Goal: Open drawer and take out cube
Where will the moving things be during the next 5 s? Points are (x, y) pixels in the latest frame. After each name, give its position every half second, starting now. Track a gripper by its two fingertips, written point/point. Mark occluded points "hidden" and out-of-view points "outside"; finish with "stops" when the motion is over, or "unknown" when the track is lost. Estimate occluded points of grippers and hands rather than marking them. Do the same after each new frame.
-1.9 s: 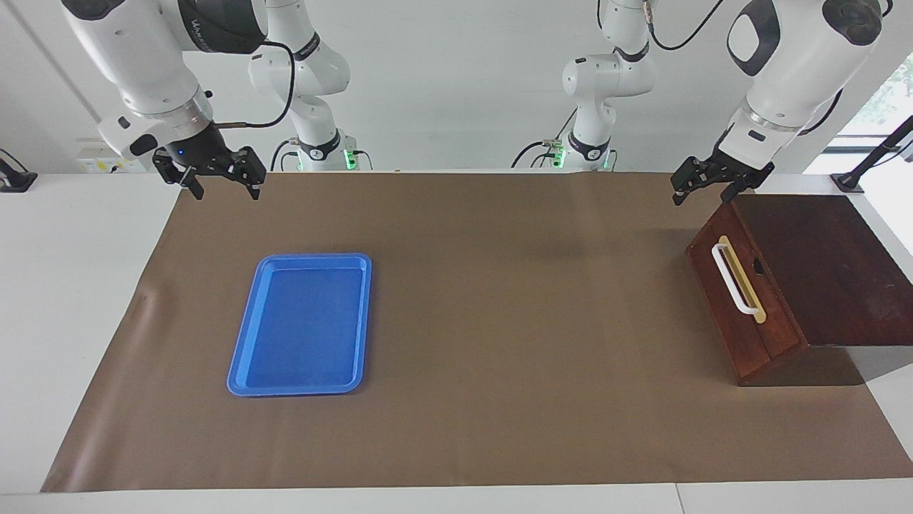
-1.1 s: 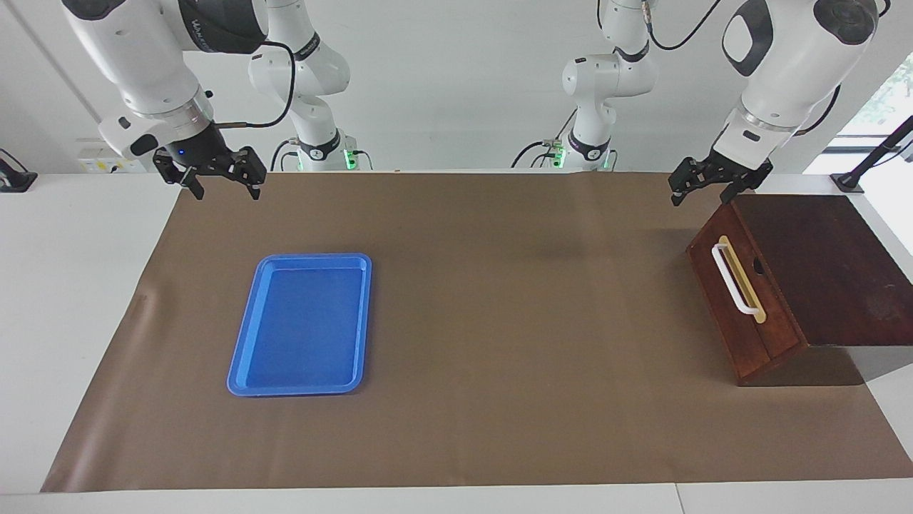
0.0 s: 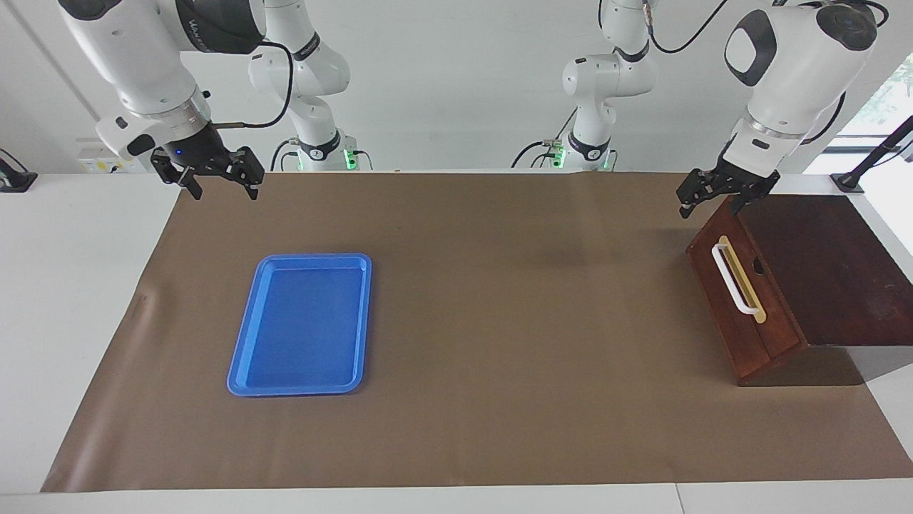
wooden drawer with white handle: (792, 288) (792, 288) (792, 288) (792, 288) (792, 288) (792, 288) (792, 288) (786, 288) (775, 288) (758, 288) (738, 288)
yellow cube: hidden hidden hidden hidden hidden hidden hidden hidden (764, 271) (749, 270) (729, 268)
robot's left gripper: (687, 214)/(732, 211) (698, 240)/(745, 235) (699, 267)/(747, 260) (691, 286)/(738, 276) (700, 290)/(746, 280) (693, 292)/(739, 284) (690, 296)/(735, 287) (687, 300)/(731, 290) (670, 301)/(715, 292) (644, 301)/(689, 294) (623, 299)/(668, 294)

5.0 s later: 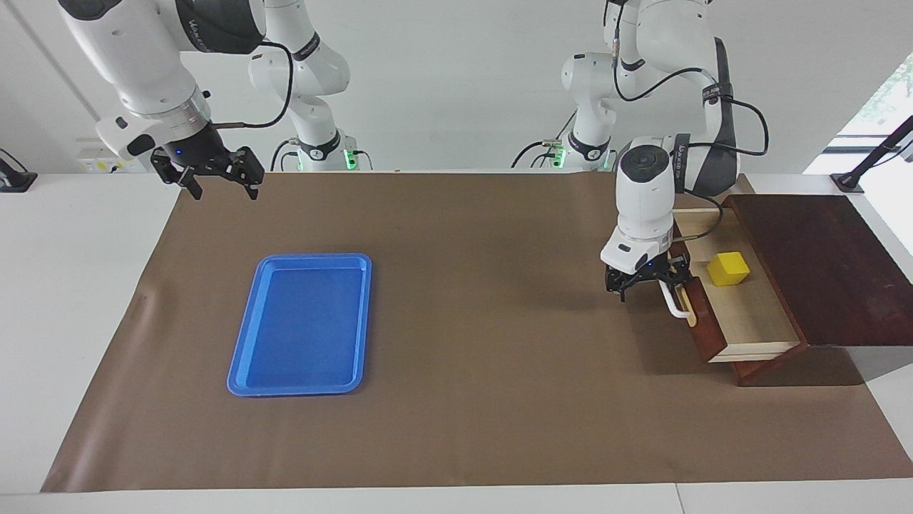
wooden drawer with white handle: (738, 288) (724, 288) (716, 288) stops
yellow cube: (729, 268) (714, 270) (703, 271) stops
robot's left gripper: (623, 299)/(668, 294) (610, 298)/(654, 292) (600, 296)/(643, 291) (599, 294)/(643, 288) (609, 281)/(654, 271) (704, 275)/(737, 253) (733, 281)/(734, 245) (717, 280)/(706, 243) (726, 279)/(709, 243) stops
robot's right gripper: (200, 195)/(252, 195) (200, 195)/(252, 195) (200, 195)/(252, 195) (193, 195)/(245, 196) (191, 194)/(243, 196) (190, 191)/(242, 193) (190, 194)/(243, 192) (201, 200)/(246, 211) (226, 213)/(257, 239) (289, 236)/(307, 270) (371, 260)/(374, 301)

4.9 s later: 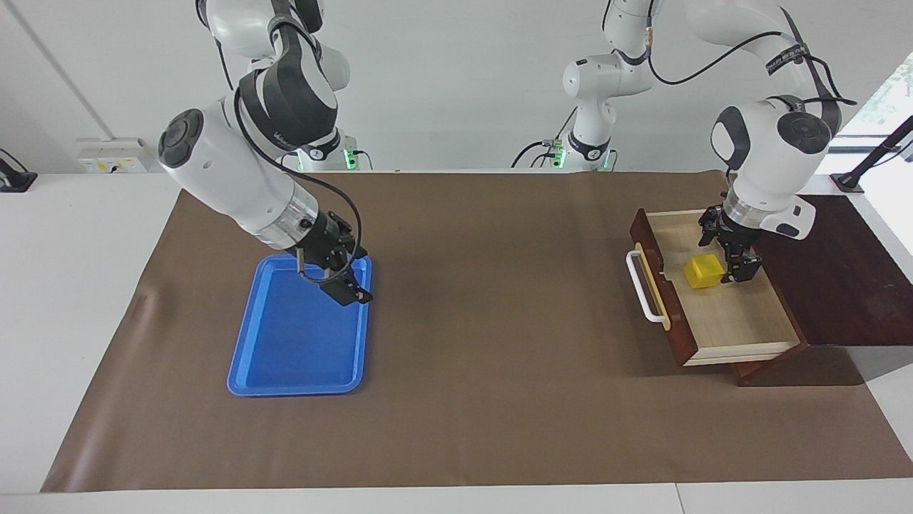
yellow cube: (703, 271) (699, 269) (702, 269) (705, 264) (676, 258) (609, 252) (574, 254) (534, 263) (523, 271) (513, 272) (504, 276)
robot's left gripper: (728, 280)/(706, 247) (721, 275)/(708, 256) (724, 276)/(710, 257) (731, 269)/(720, 249) (708, 267)/(697, 246) (623, 263)/(621, 242) (593, 263)/(585, 243) (552, 272)/(545, 252) (543, 280)/(536, 260) (532, 281)/(525, 261) (524, 285)/(518, 265)
robot's right gripper: (363, 258)/(367, 299) (421, 265)/(428, 306) (443, 274)/(450, 314) (440, 282)/(445, 325) (448, 283)/(456, 324) (448, 278)/(457, 319) (449, 277)/(458, 318) (454, 288)/(462, 328) (459, 288)/(467, 327) (472, 280)/(481, 319) (475, 279)/(483, 319)

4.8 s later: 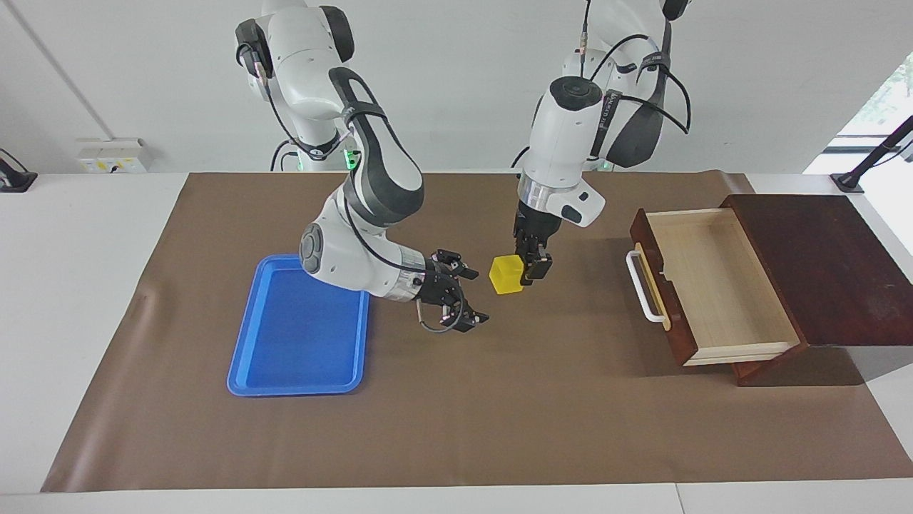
yellow cube: (508, 274) (499, 280) (491, 286) (492, 286) (492, 286) (492, 286) (492, 285) (492, 284) (492, 283) (491, 283) (482, 285)
robot's left gripper: (527, 283)/(520, 263) (523, 289)/(516, 268) (509, 295)/(504, 275) (510, 295)/(505, 274) (510, 295)/(505, 274) (510, 295)/(505, 274) (511, 295)/(506, 274) (510, 294)/(505, 273) (509, 292)/(504, 272) (513, 296)/(507, 269) (537, 304)/(526, 268)
robot's right gripper: (475, 279)/(484, 318) (475, 279)/(482, 319) (477, 278)/(488, 315) (479, 276)/(492, 311) (477, 277)/(491, 311) (477, 274)/(491, 308) stops

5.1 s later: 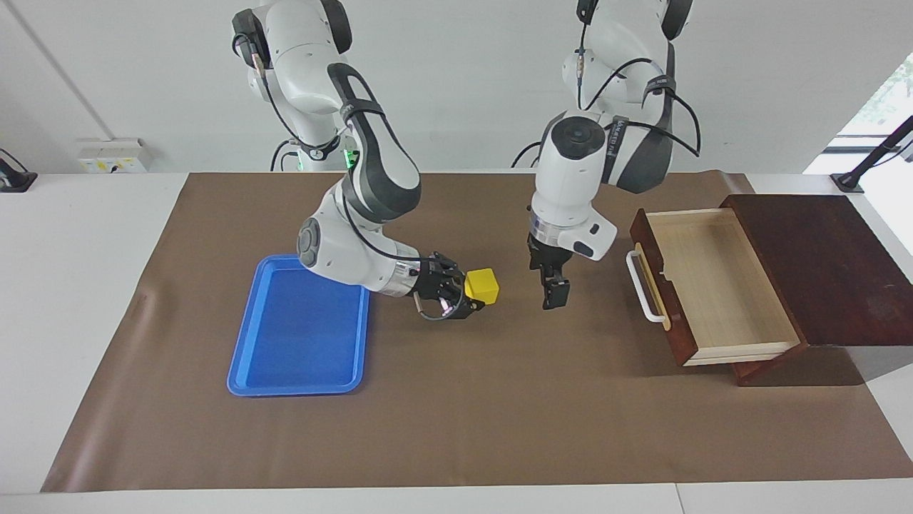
wooden drawer with white handle: (716, 288) (716, 288) (716, 288) (716, 288) (718, 288) (723, 288) (740, 288) (765, 288) (782, 288) (788, 288) (792, 288)
yellow cube: (481, 286) (404, 305) (342, 309) (306, 290) (296, 283) stops
robot's left gripper: (550, 306)/(536, 270) (629, 314)/(610, 276) (646, 302)/(629, 264) (662, 302)/(646, 263) (663, 302)/(649, 263) (674, 301)/(662, 261) (685, 300)/(673, 260) (733, 298)/(720, 259) (751, 296)/(738, 257) (758, 296)/(744, 257) (760, 295)/(747, 256)
robot's right gripper: (473, 286)/(480, 306) (394, 308)/(397, 331) (318, 303)/(318, 325) (299, 279)/(298, 299) (296, 281)/(295, 300) (295, 283)/(294, 302) (290, 273)/(289, 306) (277, 250)/(283, 283) (247, 213)/(276, 234) (212, 203)/(261, 205) (210, 205)/(260, 204)

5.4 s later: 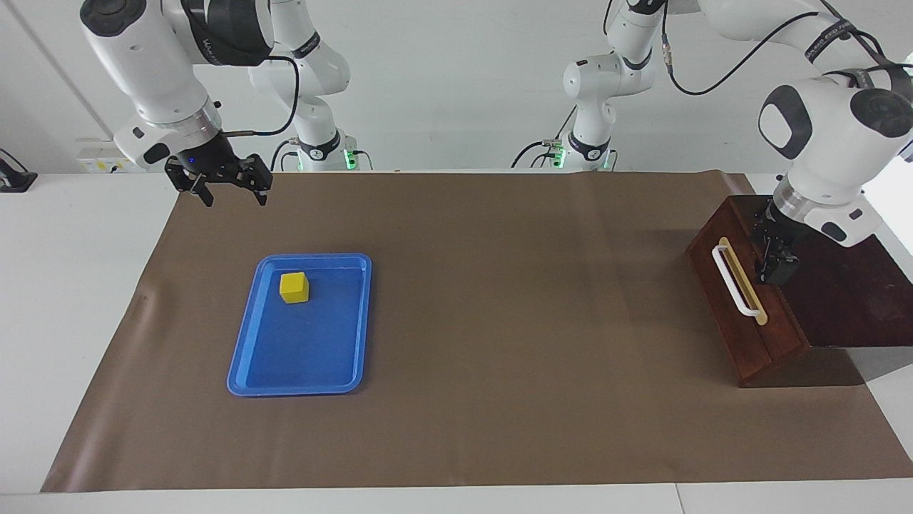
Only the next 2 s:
robot's left gripper: (762, 281)/(756, 243) (723, 235)/(744, 207) (691, 203)/(731, 193) (687, 184)/(731, 181) (676, 187)/(721, 184)

